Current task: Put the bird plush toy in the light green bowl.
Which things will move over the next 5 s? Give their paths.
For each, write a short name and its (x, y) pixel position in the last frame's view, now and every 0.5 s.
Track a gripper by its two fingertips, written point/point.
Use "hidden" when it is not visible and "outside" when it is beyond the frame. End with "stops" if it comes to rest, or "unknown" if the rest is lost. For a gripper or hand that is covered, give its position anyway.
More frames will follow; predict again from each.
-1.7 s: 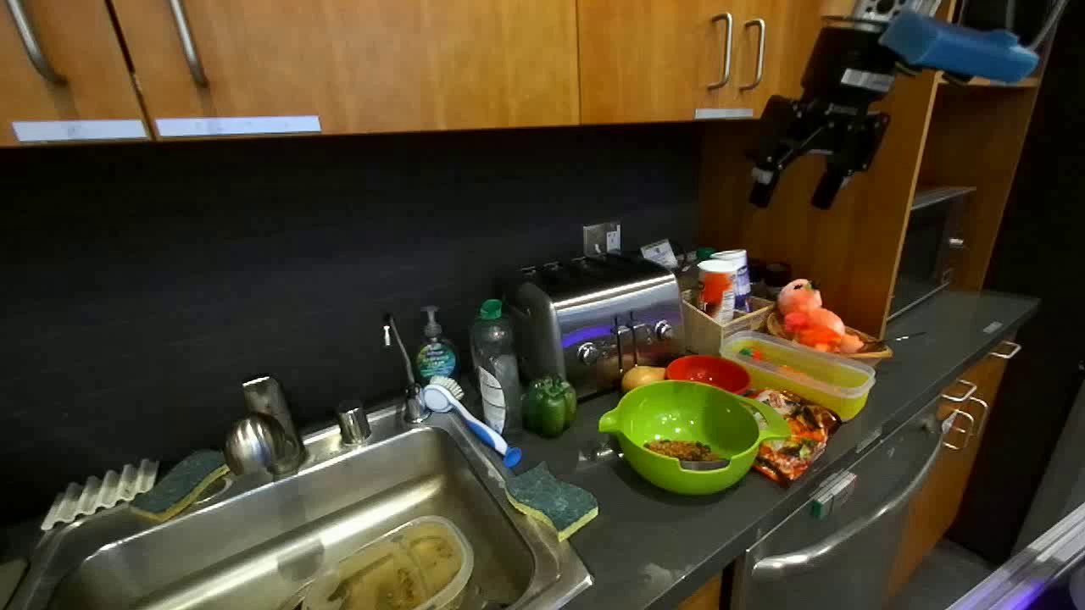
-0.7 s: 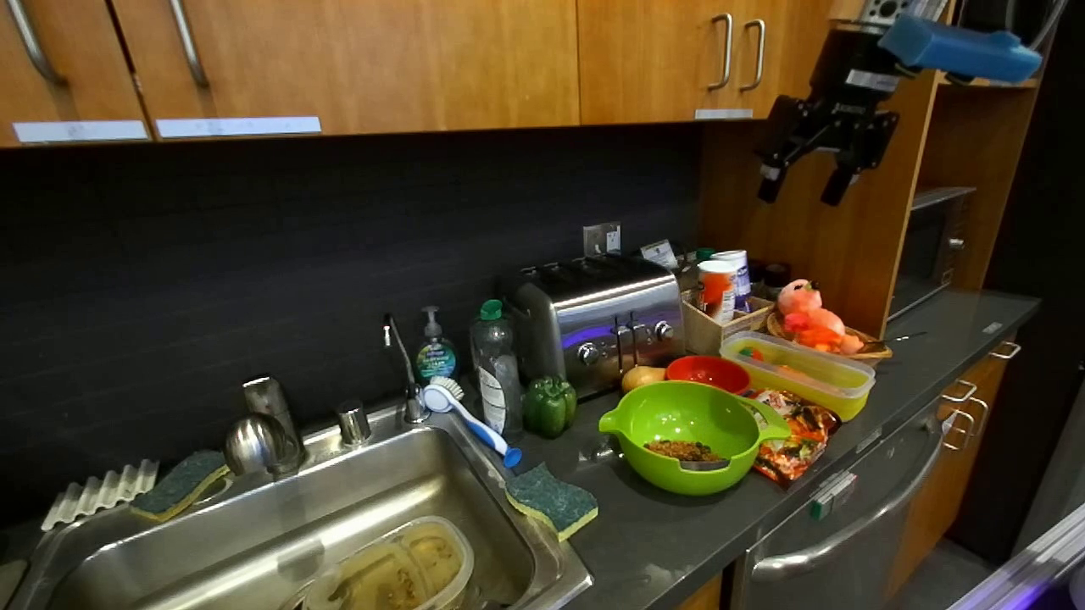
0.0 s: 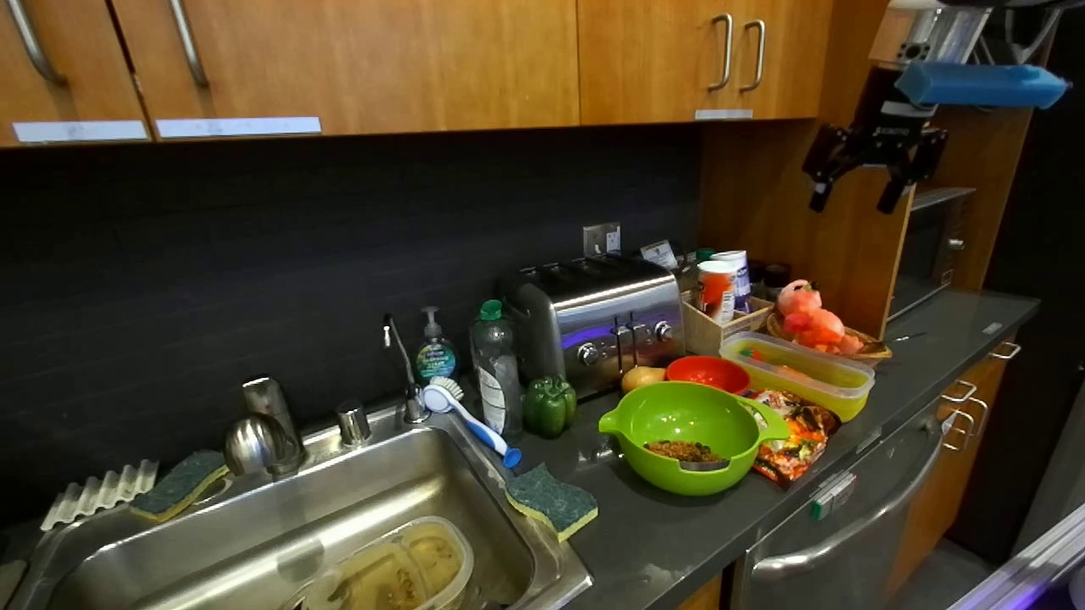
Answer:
gripper: (879, 211)/(817, 209) (883, 230)/(823, 232) (868, 233)/(810, 233) (875, 247)/(818, 245) (863, 266)/(810, 264) (850, 283)/(798, 280) (866, 295)/(812, 292) (860, 298)/(807, 293) (859, 297)/(806, 293) (858, 298)/(805, 294) (857, 309)/(805, 305)

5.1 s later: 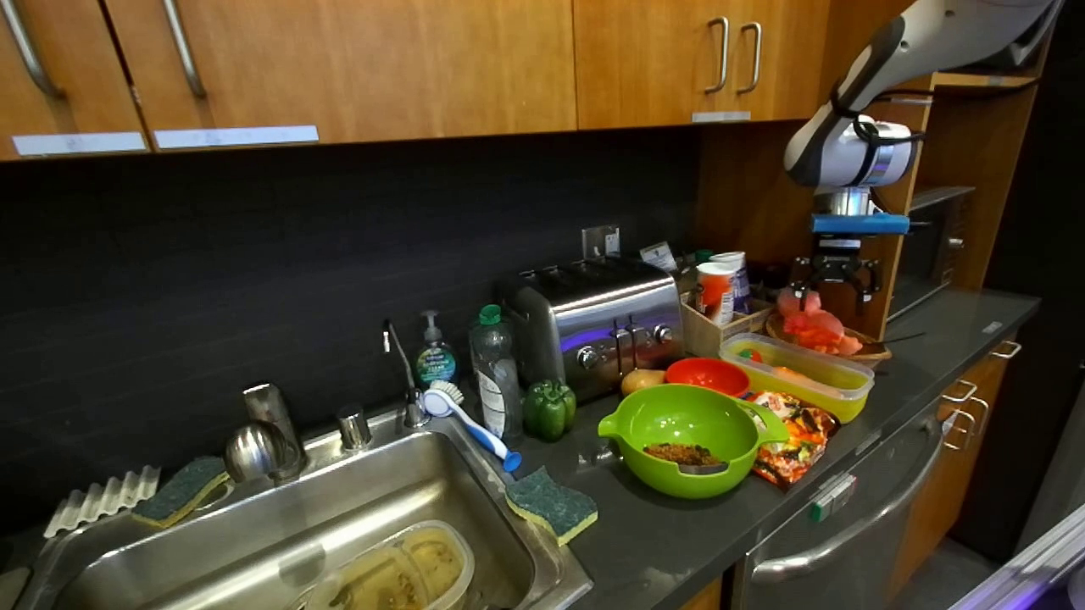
gripper: (856, 313)/(804, 309) (851, 332)/(801, 330) (844, 340)/(809, 339) (832, 343)/(825, 343) (829, 342)/(827, 342) (827, 336)/(825, 336) (831, 328)/(828, 328) (835, 319)/(832, 319) (836, 303)/(834, 304) (834, 292)/(831, 292) (827, 278)/(824, 278)

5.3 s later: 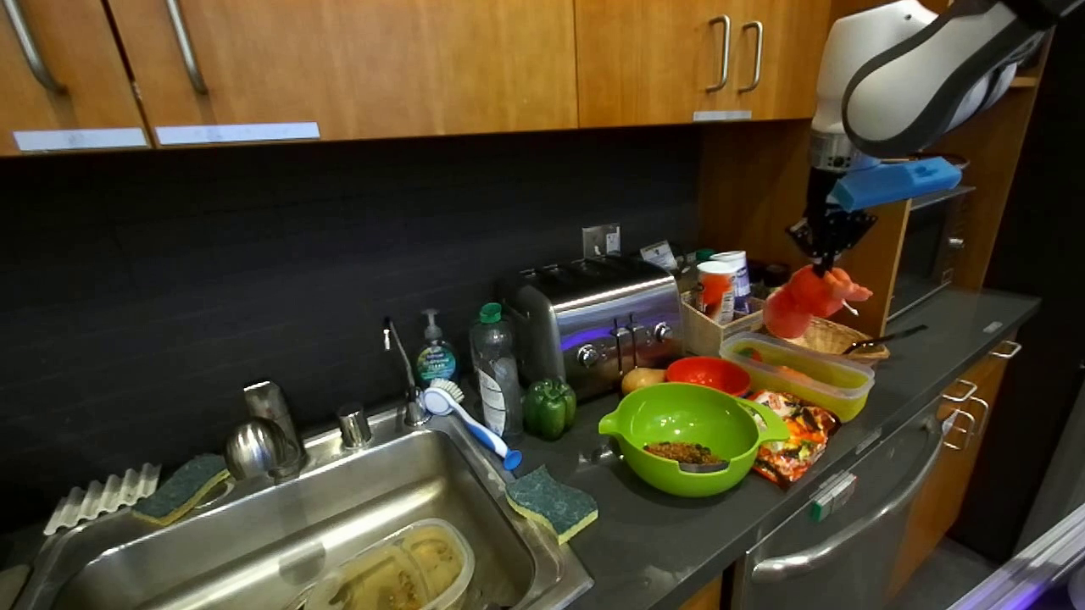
pink bird plush toy: (809, 300) (786, 306) (763, 312) (751, 333) (734, 345) (739, 354) (750, 378) (753, 407) stops
gripper: (822, 272)/(819, 273) (801, 272)/(799, 273) (778, 282)/(775, 283) (765, 302)/(762, 303) (750, 312)/(747, 315) (755, 318)/(753, 320) (765, 343)/(763, 345) (762, 349)/(752, 360) (764, 332)/(736, 363) (772, 323)/(735, 361) (790, 340)/(752, 374)

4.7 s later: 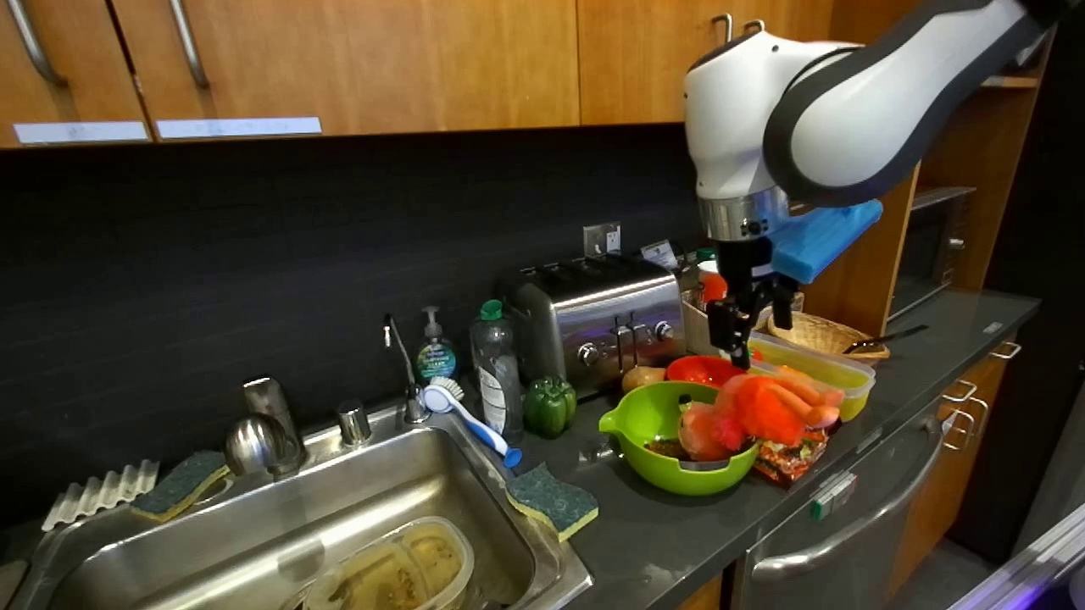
pink bird plush toy: (754, 413) (754, 413) (754, 413) (754, 413) (754, 413) (754, 414) (755, 417) (758, 420) (758, 422) (723, 411) (687, 402)
gripper: (780, 328)/(742, 364) (788, 342)/(750, 376) (772, 347)/(736, 380) (783, 347)/(754, 379) (786, 349)/(758, 380) (776, 372)/(752, 391) (770, 379)/(754, 398) (767, 401)/(762, 420) (766, 417)/(765, 428) (735, 405)/(735, 413) (694, 394)/(694, 402)

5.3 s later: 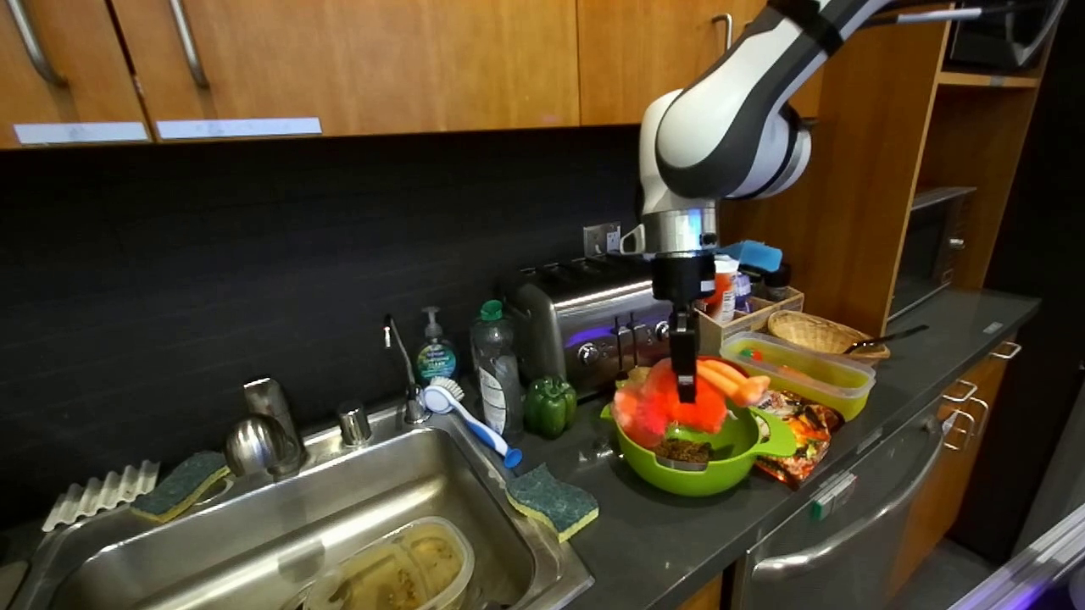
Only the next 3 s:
pink bird plush toy: (680, 402) (690, 423) (696, 437) stops
gripper: (688, 393)/(688, 401) (689, 390)/(687, 401) (692, 379)/(689, 398) (694, 382)/(689, 399) (695, 355)/(676, 370) (729, 315)/(692, 323) (779, 301)/(733, 310)

